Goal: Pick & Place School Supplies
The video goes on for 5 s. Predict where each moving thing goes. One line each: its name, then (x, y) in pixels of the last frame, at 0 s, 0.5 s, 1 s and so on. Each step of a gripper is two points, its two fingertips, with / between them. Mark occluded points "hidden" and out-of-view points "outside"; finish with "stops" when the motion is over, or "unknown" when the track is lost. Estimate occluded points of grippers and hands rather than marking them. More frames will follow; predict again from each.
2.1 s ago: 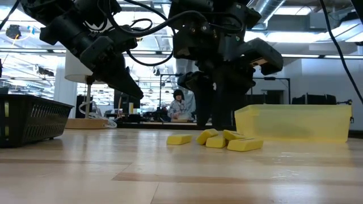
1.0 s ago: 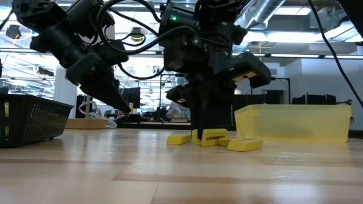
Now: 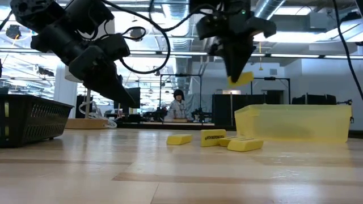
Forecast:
yellow eraser: (240, 79) (297, 72) (362, 64) hidden hidden hidden hidden hidden hidden hidden hidden
robot's right gripper: (232, 82)/(232, 82) (281, 78)/(281, 78) outside/(362, 68) outside outside outside outside/(353, 76) (254, 65)/(246, 72) (219, 106)/(211, 111) (211, 116)/(201, 121) (213, 116)/(204, 121)

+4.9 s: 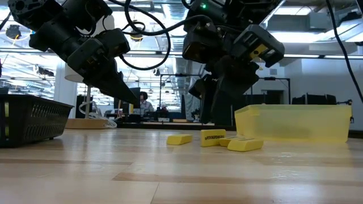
yellow eraser: (213, 138) (214, 138) (214, 133) (215, 111) (251, 86) (315, 32) hidden hidden hidden hidden hidden
yellow eraser: (234, 141) (234, 141) (236, 141) (240, 142) stops
robot's left gripper: (137, 103)/(135, 100) (137, 103)/(135, 100) (137, 103)/(135, 100) (137, 103)/(135, 100) (137, 103)/(135, 100) (136, 103)/(135, 101) (136, 103)/(135, 101) (137, 103)/(135, 100) (137, 102)/(135, 100) (137, 102)/(135, 100) (142, 95)/(140, 94)
robot's right gripper: (213, 116)/(204, 122) (212, 134)/(202, 138) (206, 146)/(204, 146) (208, 127)/(206, 128) (240, 95)/(237, 96) (305, 36)/(302, 39) outside outside outside outside (264, 20)/(263, 20)

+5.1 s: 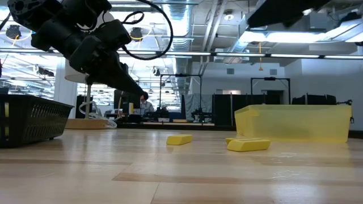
robot's left gripper: (144, 94)/(141, 92) (147, 93)/(145, 90) (147, 88)/(147, 87) (156, 62)/(155, 61) (150, 68)/(150, 67) (147, 65)/(146, 64) stops
robot's right gripper: (250, 25)/(249, 25) (217, 33)/(216, 34) (185, 78)/(185, 78) (169, 71)/(169, 71) (185, 89)/(185, 89) (198, 120)/(198, 120) (186, 132)/(186, 132) (178, 124)/(178, 124) (182, 132)/(182, 132) (189, 141)/(189, 141) (191, 144)/(191, 144)

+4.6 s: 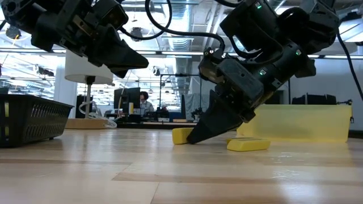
robot's left gripper: (148, 64)/(147, 63) (147, 64)/(146, 63) (147, 64)/(146, 63) (147, 64)/(146, 63) (147, 82)/(144, 80) (139, 59)/(136, 55) (138, 58)/(136, 54) (136, 62)/(133, 58) (133, 65)/(129, 61) stops
robot's right gripper: (189, 142)/(189, 142) (192, 145)/(192, 145) (196, 143)/(196, 143) (196, 96)/(196, 96) (206, 95)/(201, 97) (204, 102)/(197, 103) (201, 104)/(193, 105) (185, 123)/(177, 124) (192, 124)/(182, 127) (191, 124)/(181, 126) (191, 144)/(182, 145)

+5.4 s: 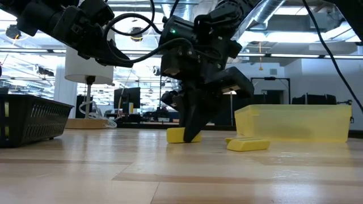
yellow eraser: (184, 135) (229, 77) hidden hidden hidden hidden hidden hidden hidden hidden hidden
robot's left gripper: (133, 65)/(129, 61) (133, 64)/(130, 60) (133, 62)/(129, 58) (134, 60)/(130, 56) (135, 59)/(131, 54) (135, 59)/(132, 52) (135, 59)/(131, 53) (140, 40)/(137, 32) (145, 8)/outside stops
robot's right gripper: (190, 145)/(188, 145) (226, 89)/(224, 90) (334, 68)/(331, 70) outside outside outside outside outside outside outside outside

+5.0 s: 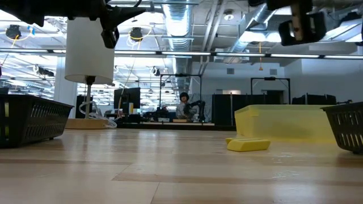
black plastic basket: (356, 127) (351, 129) (345, 130) (349, 128) stops
robot's left gripper: (146, 8)/outside (146, 8)/outside (145, 16)/(143, 4) (145, 16)/(143, 3) (145, 16)/(143, 3) (144, 14)/(142, 1) (152, 23)/(151, 22) (210, 49)/(210, 49) (234, 99)/(234, 99) (227, 113)/(227, 113) (250, 117)/(250, 117)
robot's right gripper: outside (290, 42)/(290, 42) outside outside outside outside outside outside outside stops

